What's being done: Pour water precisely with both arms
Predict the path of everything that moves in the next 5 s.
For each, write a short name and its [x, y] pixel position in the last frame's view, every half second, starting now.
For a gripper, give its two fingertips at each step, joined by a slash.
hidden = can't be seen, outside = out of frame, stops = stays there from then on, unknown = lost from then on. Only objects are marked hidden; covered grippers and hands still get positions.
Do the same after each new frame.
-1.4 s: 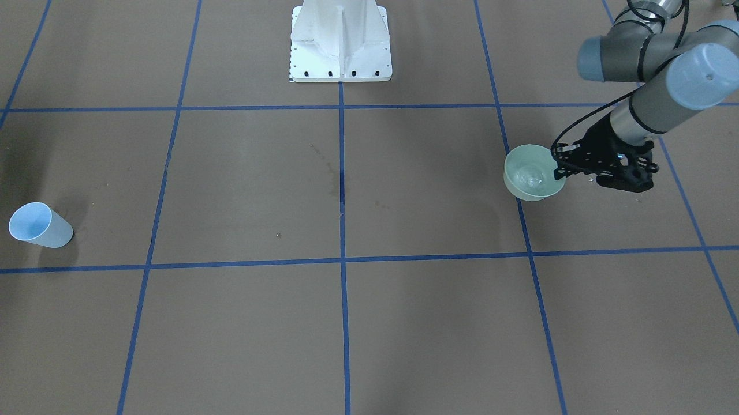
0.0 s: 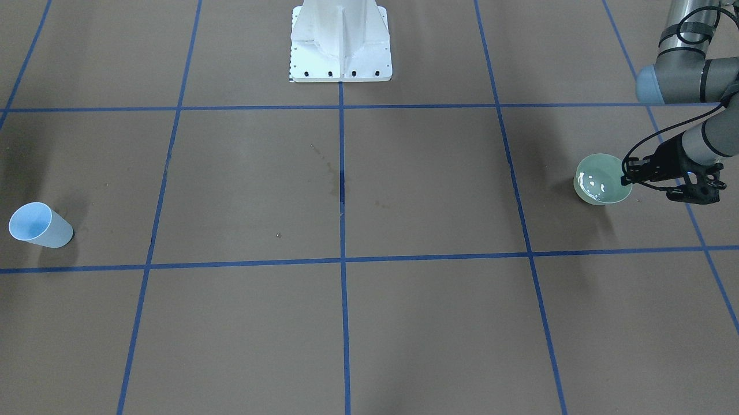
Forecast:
robot's left gripper: [625, 183]/[624, 183] [650, 186]/[627, 183] outside/[704, 185] outside outside outside outside outside stops

